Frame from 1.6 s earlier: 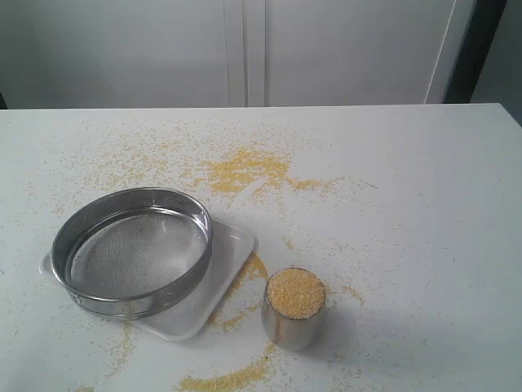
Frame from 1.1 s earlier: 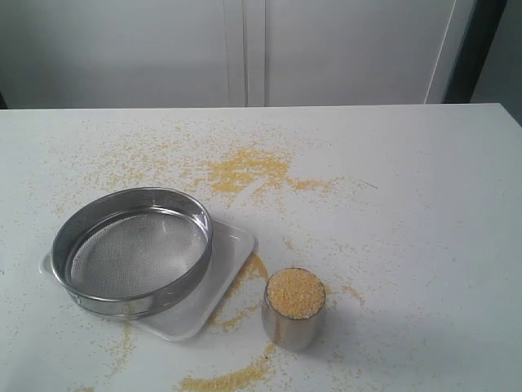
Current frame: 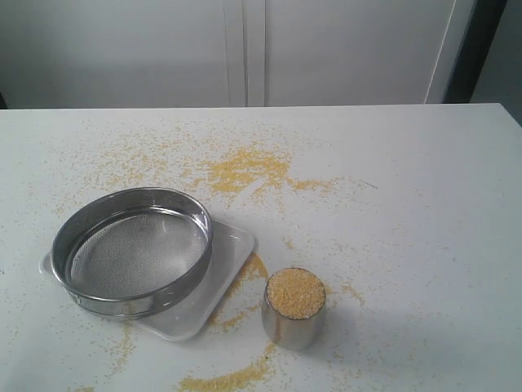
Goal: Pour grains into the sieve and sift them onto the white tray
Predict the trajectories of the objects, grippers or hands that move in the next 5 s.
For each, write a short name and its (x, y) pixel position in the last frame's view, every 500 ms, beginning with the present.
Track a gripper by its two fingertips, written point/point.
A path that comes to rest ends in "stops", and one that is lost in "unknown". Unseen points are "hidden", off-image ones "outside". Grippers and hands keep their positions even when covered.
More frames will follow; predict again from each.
steel cup: (294, 309) (294, 309) (294, 309) (294, 309) (294, 309) (294, 309) (295, 306) (298, 300) (300, 291) (305, 269) (289, 244)
robot's right gripper: outside (386, 93)/(386, 93) (285, 207)/(300, 183) (263, 282)/(302, 216) (263, 312)/(298, 248) (264, 324)/(298, 263) (269, 333)/(301, 270) (274, 321)/(298, 273) (275, 318)/(299, 272) (282, 276)/(314, 235) (259, 263)/(291, 228)

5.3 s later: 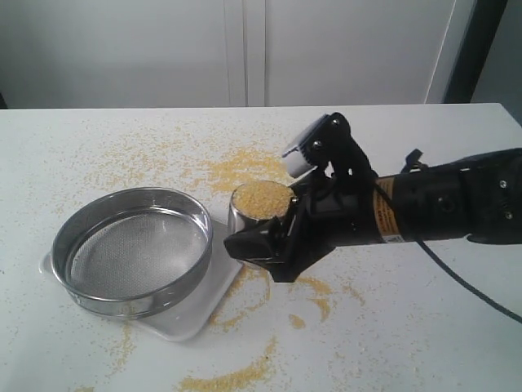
steel cup: (261, 225) (218, 199) (177, 188) (173, 177) (184, 167) (167, 189) (171, 196) (172, 191) (173, 186) stops
robot's right gripper: (225, 246)/(259, 207) (186, 220)/(224, 177) (147, 220)/(186, 176) (146, 196)/(181, 148) (174, 187)/(195, 133) (146, 211)/(154, 152) (156, 220)/(161, 164) (161, 212)/(163, 157) (167, 209)/(165, 154) (171, 206)/(166, 152) (173, 206)/(165, 152)

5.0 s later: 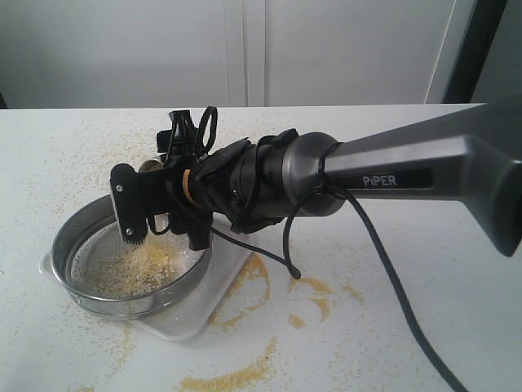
steel cup: (171, 184) (168, 176) (166, 171) (167, 171) (167, 173) (167, 178) (167, 180) (167, 177) (168, 174) (170, 171) (165, 171)
robot's right gripper: (173, 206)/(165, 152) (172, 201)/(161, 147) (172, 192)/(156, 139) (175, 190)/(156, 138) (179, 194)/(156, 145) (184, 199)/(156, 154) (178, 198)/(146, 154) (181, 192)/(147, 150) (182, 192)/(146, 151) (187, 186)/(146, 149) (184, 185)/(138, 153)

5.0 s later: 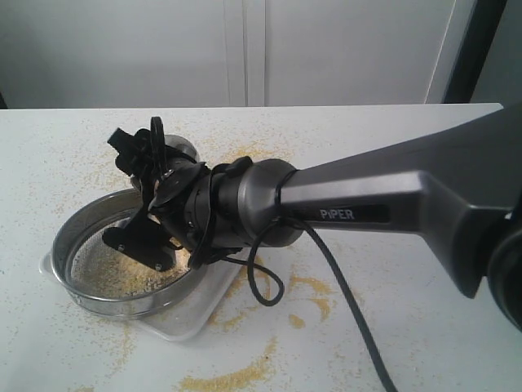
steel cup: (165, 171) (162, 171) (155, 172) (150, 165) (147, 151) (159, 137) (187, 115) (214, 93) (277, 82) (321, 146) (320, 181)
robot's right gripper: (184, 185)/(138, 153) (182, 182)/(131, 155) (185, 176)/(129, 157) (172, 171)/(117, 147) (155, 174)/(125, 123) (68, 160)/(110, 106) (13, 192)/(57, 138) (131, 91)/(180, 53) (241, 88)/(292, 78) (302, 154)/(346, 139) (298, 194)/(335, 175)

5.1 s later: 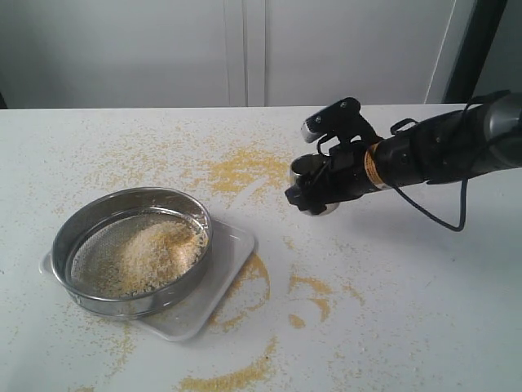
steel cup: (315, 185) (317, 149) (343, 158) (337, 180) (332, 193) (330, 192) stops
robot's right gripper: (287, 197)/(321, 175) (286, 152)/(327, 141) (311, 162)/(355, 151) (309, 186)/(351, 173) (304, 201)/(343, 185) (302, 197)/(342, 181) (302, 181)/(346, 164) (314, 142)/(349, 133) (458, 206)/(458, 206) (496, 199)/(496, 199) (501, 194)/(501, 194)

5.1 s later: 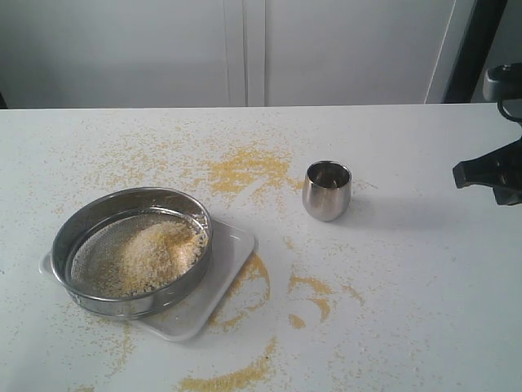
robot's left gripper: outside outside outside outside outside (42, 187)/(90, 191) (65, 199)/(102, 204) (69, 211)/(104, 218) (74, 214)/(103, 221) (92, 216)/(101, 219) (91, 219)/(97, 220)

